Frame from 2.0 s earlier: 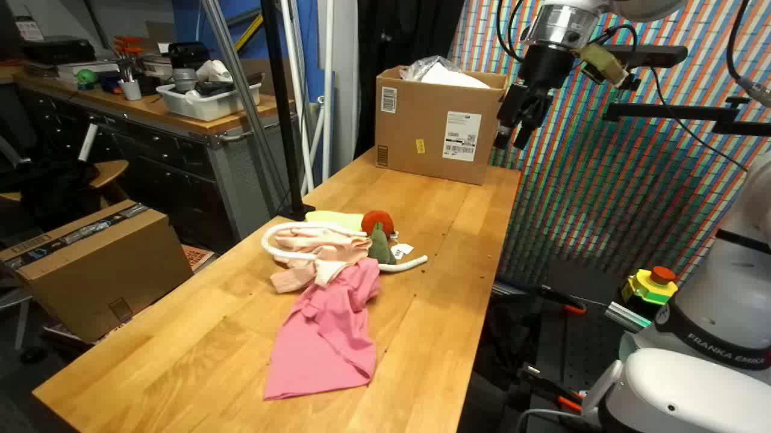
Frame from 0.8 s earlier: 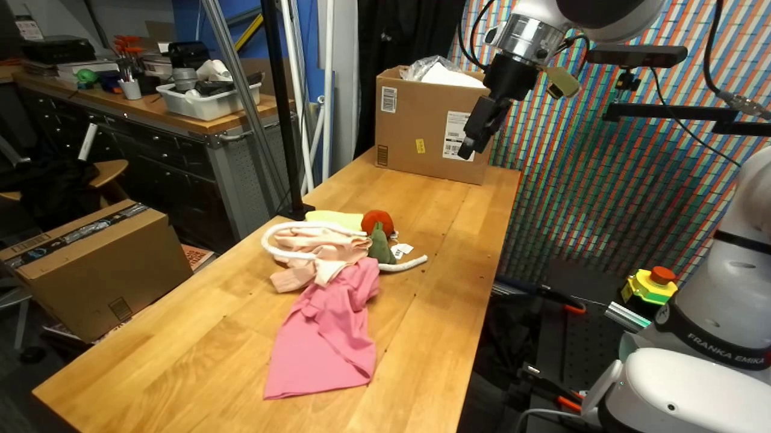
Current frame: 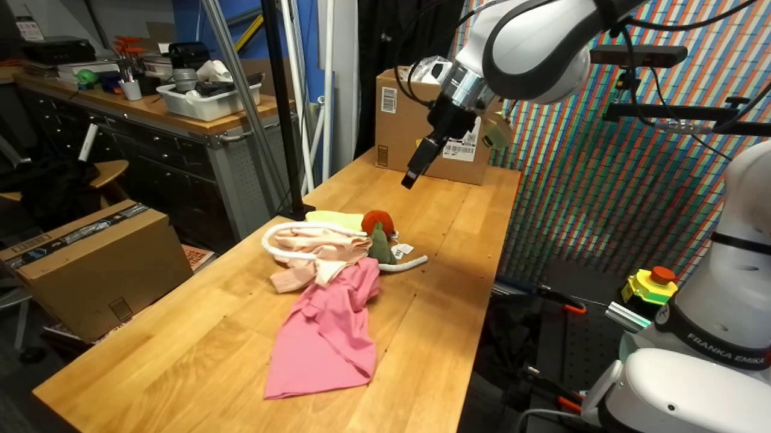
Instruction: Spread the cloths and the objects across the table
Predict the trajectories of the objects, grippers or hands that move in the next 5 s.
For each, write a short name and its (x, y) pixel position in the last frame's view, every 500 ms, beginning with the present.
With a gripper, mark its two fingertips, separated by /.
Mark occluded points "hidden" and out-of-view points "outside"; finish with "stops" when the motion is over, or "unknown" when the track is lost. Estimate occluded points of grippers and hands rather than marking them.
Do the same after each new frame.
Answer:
gripper: (419, 172)/(406, 185) (401, 188)/(386, 203) (396, 199)/(380, 214) (391, 208)/(374, 223) (391, 211)/(372, 225) (388, 213)/(367, 226) (388, 214)/(367, 227) (383, 214)/(362, 227) (382, 216)/(361, 230) (385, 214)/(364, 228) (383, 220)/(369, 230)

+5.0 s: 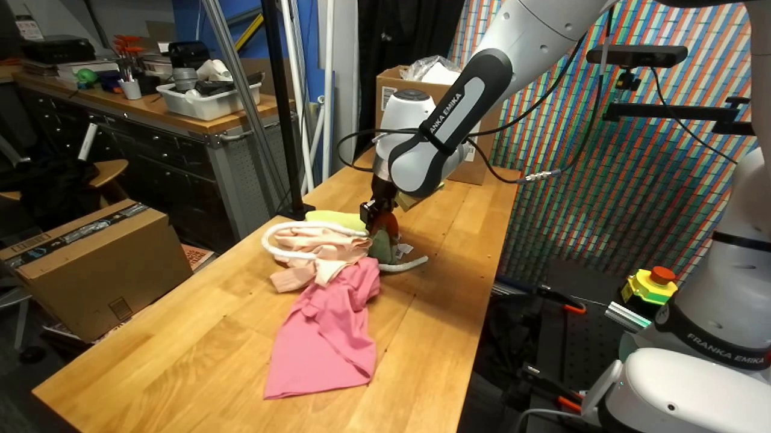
red plush radish with green leaves: (382, 237) (383, 234) (379, 222) (373, 195) (388, 181) (407, 174) (423, 169) (439, 165) (455, 169) (464, 173) (463, 186)
gripper: (383, 220)/(369, 230) (381, 222)/(376, 225) (379, 204)/(375, 206) (380, 177)/(376, 178) (394, 166)/(389, 167) (424, 154)/(420, 155) (441, 147)/(436, 148) (454, 147)/(449, 148) (472, 152)/(467, 152) (484, 153)/(470, 155) (485, 155)/(456, 158)

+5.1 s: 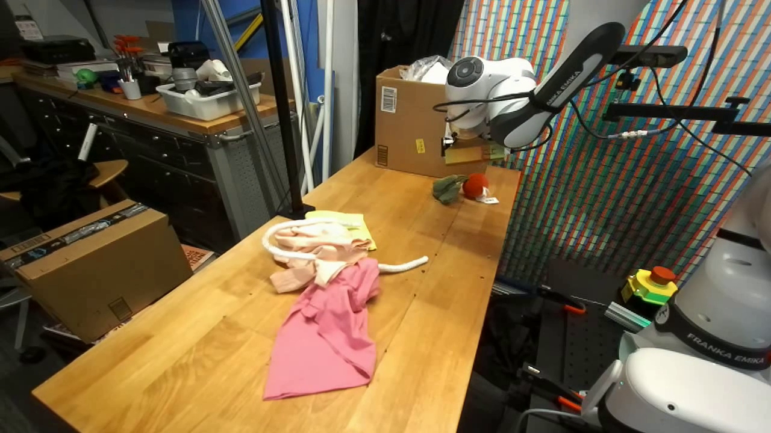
gripper: (483, 156)/(453, 159) (459, 175)/(430, 181) (440, 201)/(412, 211) (425, 218)/(401, 229) (422, 217)/(405, 228) (411, 227)/(397, 240) (389, 242)/(368, 254) (381, 261)/(357, 276) (376, 274)/(349, 294) (372, 275)/(344, 296) (369, 274)/(341, 296)

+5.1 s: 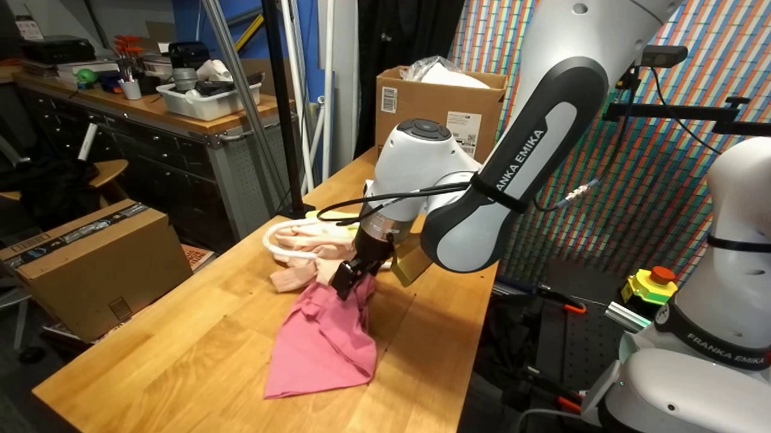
pink cloth: (326, 336) (328, 336) (333, 331) (340, 310) (349, 297) (358, 315) stops
gripper: (370, 274)/(342, 296) (361, 280)/(347, 291) (354, 283)/(352, 284) (346, 252)/(344, 253) (347, 189)/(344, 189) (355, 147)/(353, 147) (369, 179)/(356, 180) (387, 208)/(358, 215) (391, 222)/(363, 232) (385, 239)/(359, 253) (382, 257)/(359, 275)

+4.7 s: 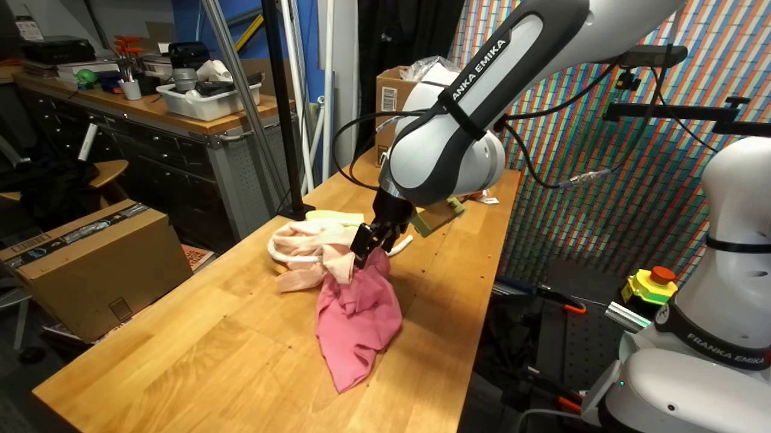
pink cloth: (358, 315) (358, 315) (358, 317) (361, 311) (359, 281) (355, 245) (360, 198) (361, 142) (384, 112) (383, 114) (372, 126)
gripper: (384, 250)/(359, 265) (380, 261)/(357, 281) (374, 269)/(354, 290) (368, 269)/(360, 277) (366, 237)/(363, 238) (371, 199)/(368, 201) (376, 152)/(374, 153) (383, 96)/(379, 96) (406, 72)/(403, 71) (418, 82)/(415, 81) (371, 97)/(368, 96)

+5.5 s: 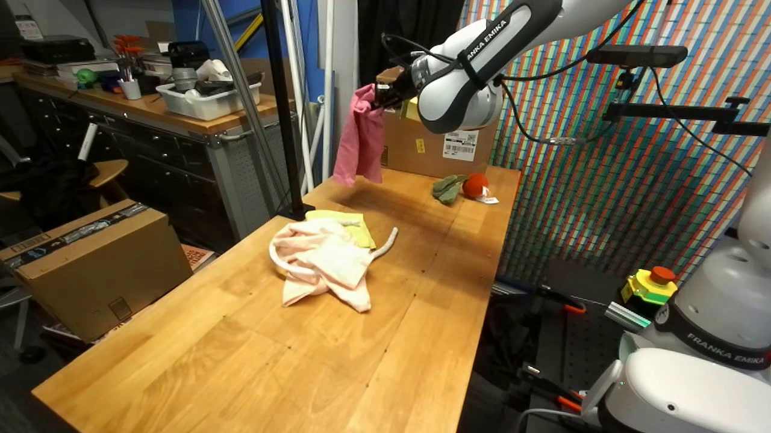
pink cloth: (361, 137) (367, 141) (367, 170) (366, 182) stops
gripper: (375, 108)/(372, 108) (382, 112)/(379, 111) (388, 117)/(375, 114) (393, 131)/(367, 128) (376, 154)/(350, 152) (401, 167)/(380, 169) (398, 188)/(378, 194) (383, 199)/(364, 208) (370, 219)/(352, 232) (363, 238)/(345, 255) (353, 236)/(336, 257)

